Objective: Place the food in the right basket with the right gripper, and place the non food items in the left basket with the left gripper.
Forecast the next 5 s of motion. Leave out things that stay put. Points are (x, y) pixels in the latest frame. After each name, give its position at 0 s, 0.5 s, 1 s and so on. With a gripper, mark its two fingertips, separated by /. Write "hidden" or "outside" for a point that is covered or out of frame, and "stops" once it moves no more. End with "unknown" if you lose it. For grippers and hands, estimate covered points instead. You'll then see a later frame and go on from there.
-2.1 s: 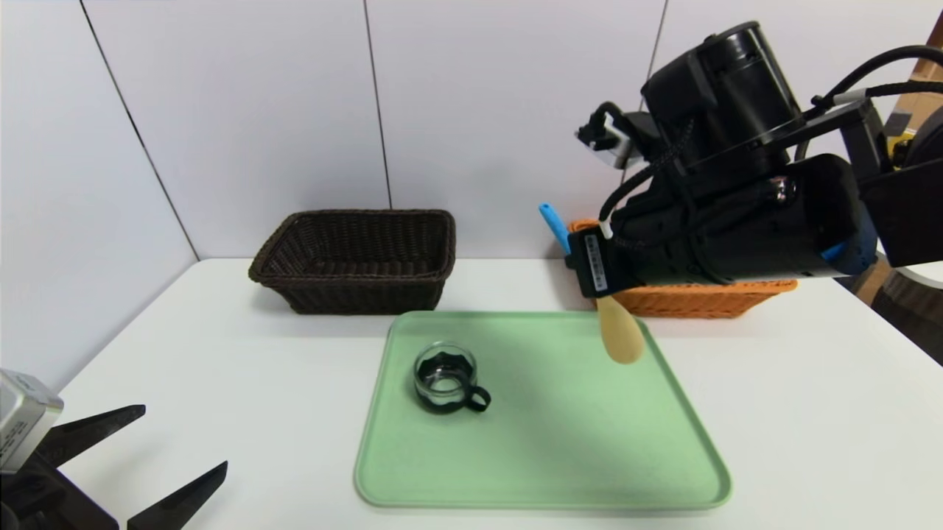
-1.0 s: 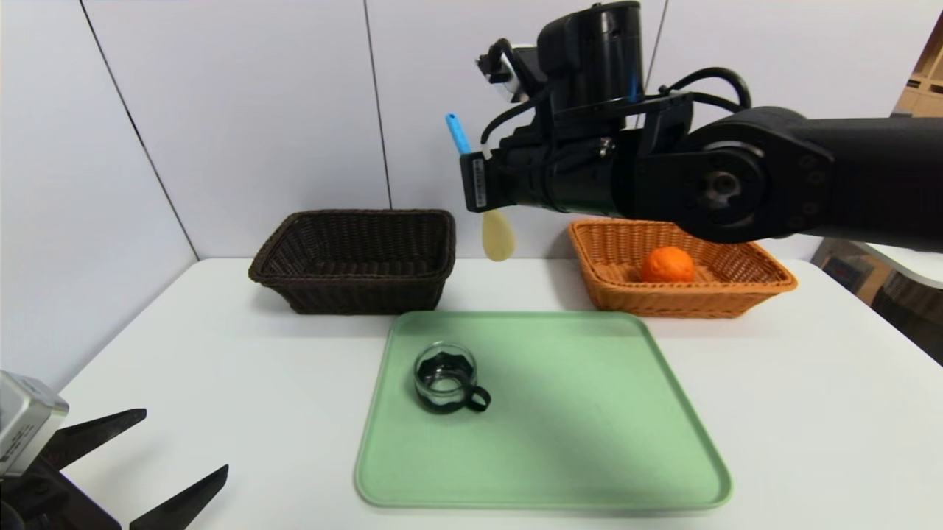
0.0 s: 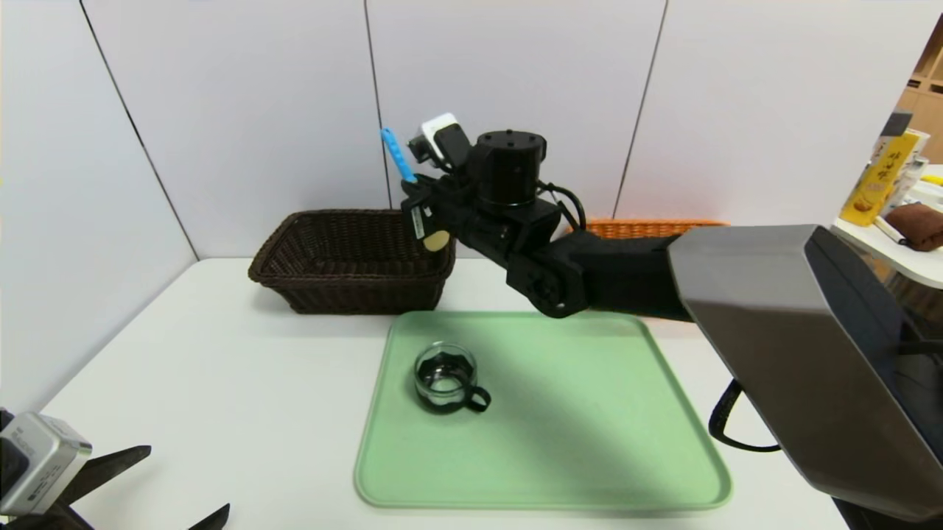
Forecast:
wooden spoon with blue handle: (414, 191) (404, 216) (409, 244) (390, 272) stops
robot's left gripper: (152, 460)/(228, 511) (154, 435)/(231, 484) (157, 417)/(235, 465) (157, 418)/(235, 465) (156, 419)/(234, 466) (154, 421)/(232, 468) (153, 418)/(231, 465) (149, 422)/(228, 470) (150, 428)/(228, 474) (172, 376)/(249, 415) (249, 347)/(329, 371)
robot's right gripper: (407, 186)/(411, 184) (401, 210)/(405, 207) (396, 218)/(417, 204) (391, 202)/(434, 175) (416, 193)/(469, 157) (504, 202)/(563, 157) (610, 231)/(680, 190) (694, 296)/(780, 258) (725, 320)/(818, 281) (719, 338)/(810, 296) (715, 355)/(802, 310)

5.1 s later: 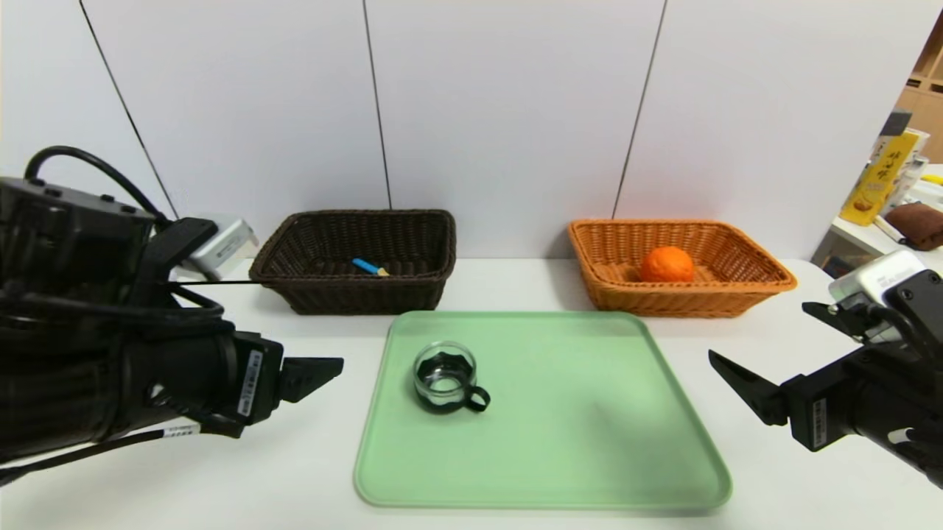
glass cup with black handle: (448, 378) (448, 378) (448, 378) (448, 378) (448, 378) (447, 381) (451, 382) (455, 374) (434, 320) (395, 254) (358, 195)
robot's left gripper: (256, 344)/(337, 366) (313, 352)/(395, 365) (341, 366)/(420, 375) (366, 366)/(442, 373) (375, 376)/(448, 381) (387, 378)/(445, 384) (419, 382)/(423, 383) (422, 372)/(426, 372) (405, 313)/(409, 313) (339, 234)/(344, 235) (317, 191)/(323, 192)
robot's right gripper: (714, 358)/(801, 313) (713, 364)/(798, 319) (712, 364)/(798, 319) (713, 365)/(799, 320) (714, 366)/(799, 319) (714, 369)/(799, 322) (713, 370)/(797, 324) (711, 373)/(795, 326) (709, 374)/(792, 327) stops

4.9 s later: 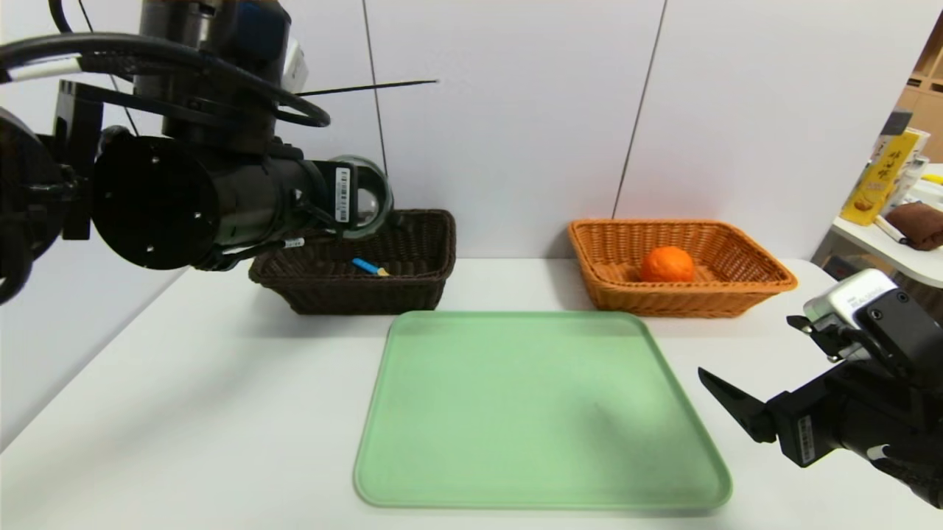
glass cup with black handle: (357, 196) (368, 188) (378, 208) (390, 238) (392, 259) (387, 268) stops
robot's left gripper: (316, 193)/(322, 194) (332, 183)/(337, 184) (349, 202)/(353, 202) (368, 239)/(371, 239) (369, 254)/(373, 254) (355, 246)/(391, 251) (336, 235)/(391, 240) (277, 233)/(350, 243) (173, 265)/(269, 277) (70, 311)/(185, 319) outside/(86, 351)
robot's right gripper: (704, 374)/(786, 326) (705, 375)/(787, 326) (710, 375)/(794, 326) (710, 374)/(794, 325) (710, 374)/(793, 324) (708, 376)/(791, 326) (706, 376)/(789, 325) (704, 358)/(788, 310) (722, 333)/(811, 289) (786, 312)/(892, 281) (883, 288)/outside

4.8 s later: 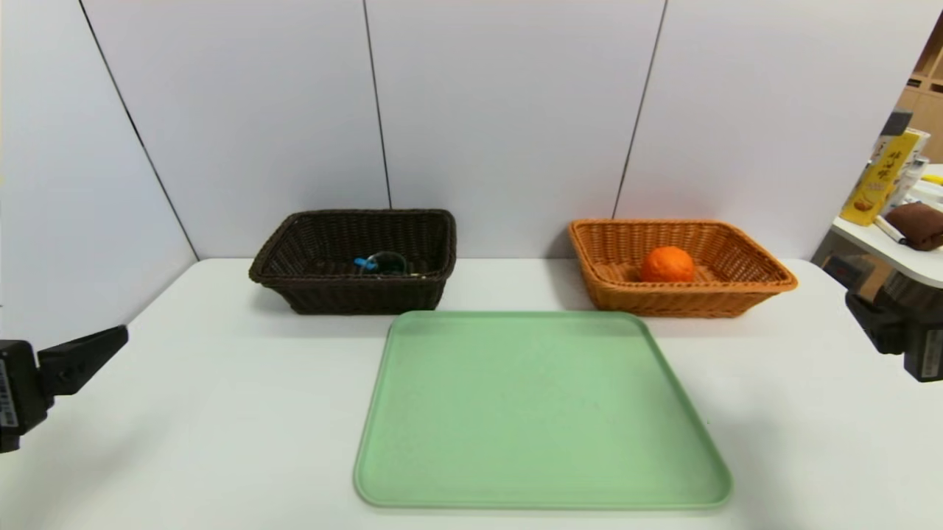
robot's left gripper: outside/(121, 339) outside/(42, 379) outside outside outside outside outside outside outside outside outside
robot's right gripper: (850, 300)/outside (917, 297)/outside outside outside outside outside outside outside outside outside outside

